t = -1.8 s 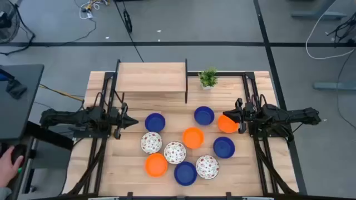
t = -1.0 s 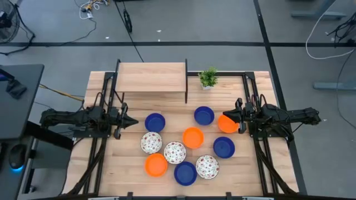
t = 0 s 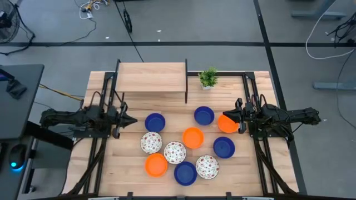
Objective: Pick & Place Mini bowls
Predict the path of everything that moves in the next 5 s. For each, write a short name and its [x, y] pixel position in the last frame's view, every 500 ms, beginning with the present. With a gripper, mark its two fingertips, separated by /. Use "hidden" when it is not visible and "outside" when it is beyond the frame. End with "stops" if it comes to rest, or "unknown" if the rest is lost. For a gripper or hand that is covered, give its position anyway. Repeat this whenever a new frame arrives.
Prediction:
blue bowl: [155, 123] [155, 123] [155, 123] [155, 123] [155, 123] [155, 123] hidden hidden hidden [174, 73] [173, 68]
robot's left gripper: [137, 120]/[137, 121] [136, 113]/[136, 113] [150, 109]/[151, 112] [168, 122]/[170, 128] [164, 124]/[167, 128] [161, 126]/[164, 128] [160, 127]/[162, 128] [162, 128]/[162, 128] [178, 118]/[178, 118] [177, 82]/[177, 82] [176, 79]/[176, 79]

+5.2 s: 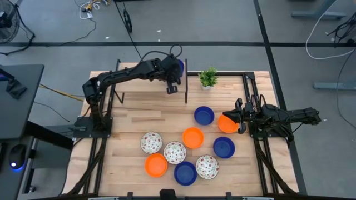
white floral bowl: [151, 143] [151, 143] [151, 143] [151, 143] [151, 143] [151, 143] [151, 142] [151, 140] [151, 138] [148, 125] [140, 94]
robot's left gripper: [177, 78]/[177, 78] [176, 73]/[177, 76] [180, 71]/[181, 75] [168, 97]/[168, 100] [160, 131]/[160, 132] [147, 155]/[146, 157] [145, 149]/[143, 156] [147, 149]/[146, 153] [149, 149]/[149, 150] [151, 135]/[151, 135] [145, 98]/[145, 98]

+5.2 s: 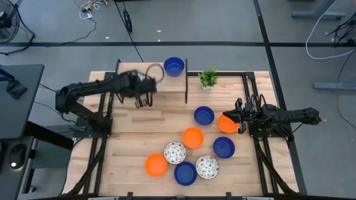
white floral bowl: [136, 79] hidden hidden hidden hidden hidden hidden [127, 70] stops
robot's left gripper: [140, 87]/[140, 87] [134, 71]/[134, 71] [134, 72]/[134, 73] [133, 74]/[134, 74] [133, 75]/[134, 75] [132, 74]/[134, 77] [132, 71]/[137, 76] [154, 104]/[154, 111] [163, 150]/[161, 156] [160, 174]/[156, 182] [155, 172]/[153, 179]

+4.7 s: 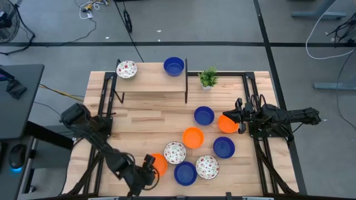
orange bowl: [156, 165] [156, 163] [155, 159] [151, 119] [151, 78] [149, 71] stops
robot's left gripper: [156, 174]/[153, 182] [156, 171]/[155, 176] [154, 171]/[154, 171] [156, 126]/[156, 126] [156, 86]/[156, 86] [154, 80]/[154, 81] [153, 77]/[153, 77] [155, 77]/[155, 78] [152, 74]/[154, 78] [150, 84]/[152, 89] [158, 126]/[158, 130]

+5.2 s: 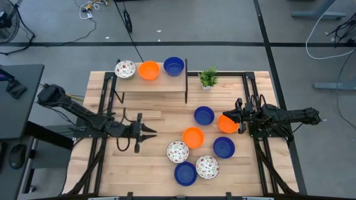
blue bowl: [204, 116] [204, 116] [204, 116] [204, 116] [204, 115] [204, 115] [197, 113] [184, 102] [171, 64] [173, 63] [174, 65]
robot's left gripper: [157, 132]/[157, 135] [161, 128]/[161, 131] [161, 120]/[162, 123] [162, 121]/[163, 124] [162, 123]/[163, 125] stops
robot's right gripper: [223, 113]/[223, 113] [228, 109]/[228, 108] [216, 112]/[216, 112] [205, 130]/[205, 126] [205, 128]/[205, 126] [204, 125]/[204, 121] [204, 124]/[204, 123] [184, 116]/[184, 115] [172, 75]/[172, 75] [175, 73]/[175, 73] [177, 75]/[177, 74]

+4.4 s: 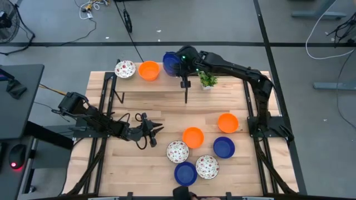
robot's left gripper: [163, 125]/[164, 128] [163, 125]/[164, 128] [163, 125]/[164, 128] [163, 125]/[164, 128] [163, 127]/[164, 130] [171, 133]/[171, 136] [188, 137]/[187, 140] [186, 131]/[182, 137] [186, 134]/[180, 137] [186, 135]/[180, 137] [183, 136]/[182, 137]
robot's right gripper: [174, 73]/[174, 73] [177, 74]/[177, 74] [178, 76]/[178, 73] [175, 79]/[176, 76] [186, 123]/[186, 122] [199, 136]/[199, 136] [203, 137]/[203, 137] stops

